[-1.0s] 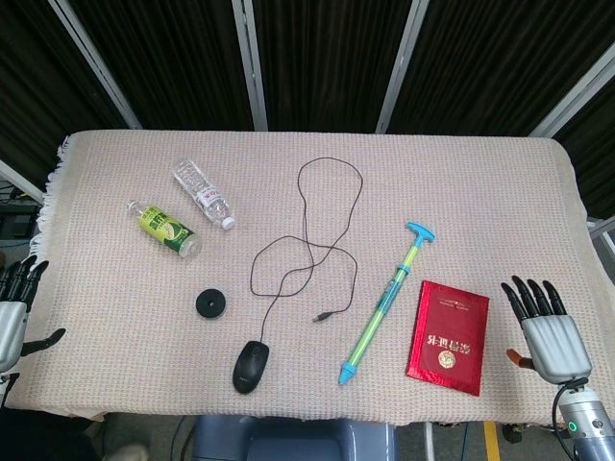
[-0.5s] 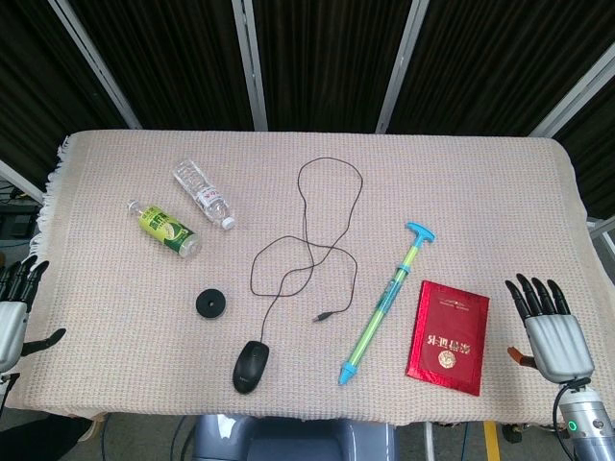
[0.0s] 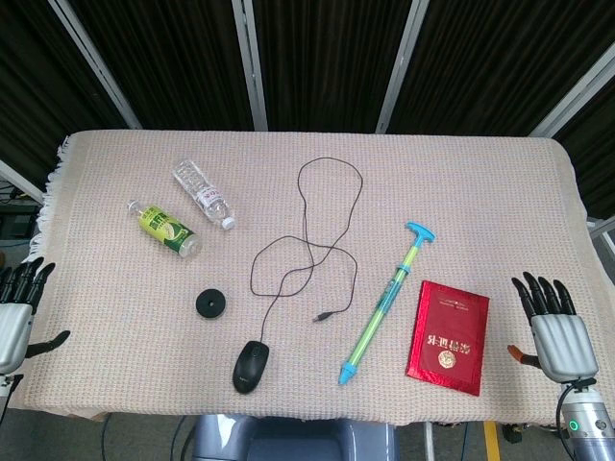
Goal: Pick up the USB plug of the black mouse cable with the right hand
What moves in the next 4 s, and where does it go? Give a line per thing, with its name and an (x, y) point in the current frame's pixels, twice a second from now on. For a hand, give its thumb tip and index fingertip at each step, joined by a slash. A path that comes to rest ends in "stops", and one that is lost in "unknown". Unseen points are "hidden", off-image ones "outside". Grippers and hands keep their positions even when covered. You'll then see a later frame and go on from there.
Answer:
black USB plug of mouse cable: (322, 317) (322, 317) (322, 317) (322, 317) (322, 317) (322, 317) (322, 315) (329, 299) (341, 279)
right robot hand: (509, 347)/(512, 279) (464, 329)/(462, 280) (388, 329)/(383, 296) (343, 331)/(340, 307) (331, 327)/(329, 308) (323, 327)/(320, 313) (319, 321)/(319, 313) (325, 302)/(327, 296) (336, 280)/(340, 275)

